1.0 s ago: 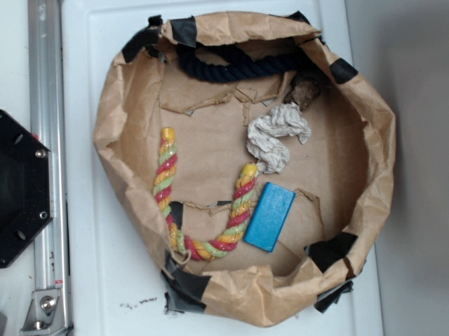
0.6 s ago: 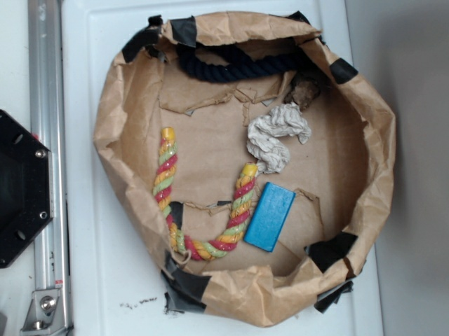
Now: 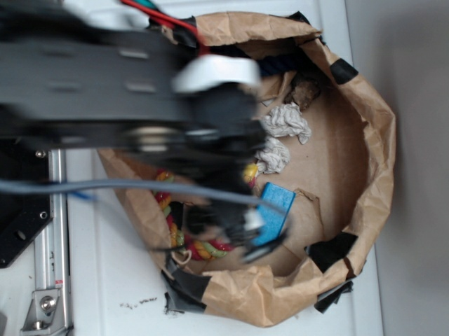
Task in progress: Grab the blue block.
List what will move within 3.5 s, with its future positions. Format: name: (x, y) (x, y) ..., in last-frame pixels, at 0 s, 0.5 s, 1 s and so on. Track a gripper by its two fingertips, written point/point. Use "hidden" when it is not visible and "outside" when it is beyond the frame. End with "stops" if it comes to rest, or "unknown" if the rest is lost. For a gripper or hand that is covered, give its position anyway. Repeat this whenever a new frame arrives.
blue block: (269, 217) (269, 217) (269, 217) (266, 219) (262, 220) hidden hidden (204, 153)
robot's right gripper: (199, 149)/(232, 219) (270, 187)/(309, 243) (266, 216)/(305, 267) (228, 237)/(259, 291) (222, 233)/(249, 288) (249, 235)/(264, 277) (246, 192)/(242, 244) (244, 159)/(241, 218)

